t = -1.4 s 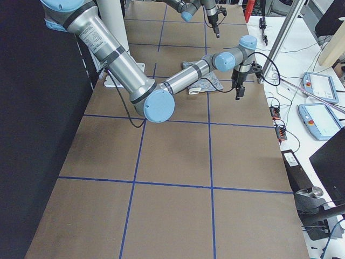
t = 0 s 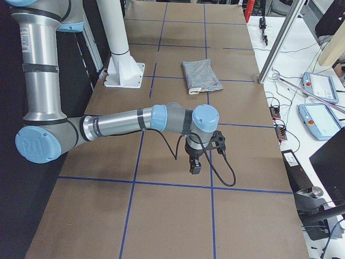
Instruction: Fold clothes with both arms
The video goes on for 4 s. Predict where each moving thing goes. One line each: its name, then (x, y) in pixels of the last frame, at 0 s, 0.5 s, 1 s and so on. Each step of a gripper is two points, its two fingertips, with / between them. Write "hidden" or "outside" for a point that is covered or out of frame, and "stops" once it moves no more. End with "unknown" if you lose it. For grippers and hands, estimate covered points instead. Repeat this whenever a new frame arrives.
robot's left gripper: outside/(199, 0) outside outside/(192, 1) stops
robot's right gripper: (188, 152)/(192, 171) (191, 163)/(195, 182) (192, 164)/(196, 184) (198, 163)/(199, 182) stops

